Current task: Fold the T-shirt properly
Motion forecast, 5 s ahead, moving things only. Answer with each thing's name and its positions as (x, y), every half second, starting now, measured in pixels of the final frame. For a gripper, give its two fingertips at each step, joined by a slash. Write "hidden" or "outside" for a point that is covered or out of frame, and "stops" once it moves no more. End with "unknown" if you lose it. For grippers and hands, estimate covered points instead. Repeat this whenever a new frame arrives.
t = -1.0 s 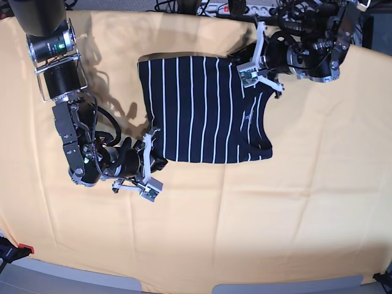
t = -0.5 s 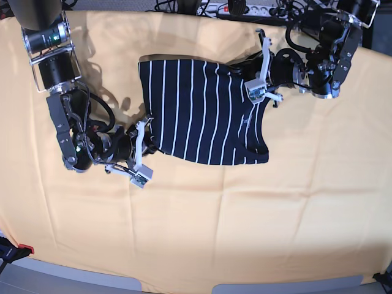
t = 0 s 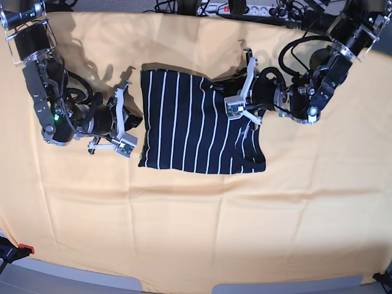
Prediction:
navy striped T-shirt: (198, 124) (201, 120) (204, 113) (202, 113) (191, 125) (184, 133) (187, 129) (194, 123) (191, 115) stops
robot's left gripper: (220, 88)/(220, 87) (229, 64)/(229, 64) (240, 56)/(240, 56) (245, 90)/(245, 89) (239, 144)/(238, 143) (252, 169)/(252, 168) (300, 174)/(300, 174) (329, 151)/(329, 151) (320, 140)/(320, 140) (308, 105)/(308, 105) (304, 32)/(304, 32)
robot's right gripper: (145, 119)/(145, 120) (162, 171)/(162, 172) (176, 151)/(175, 152) (163, 119)/(163, 120) (142, 96)/(141, 97) (120, 104)/(119, 104) (126, 129)/(125, 130) (158, 89)/(158, 90) (136, 111)/(135, 112) (70, 88)/(69, 88) (60, 11)/(59, 12)

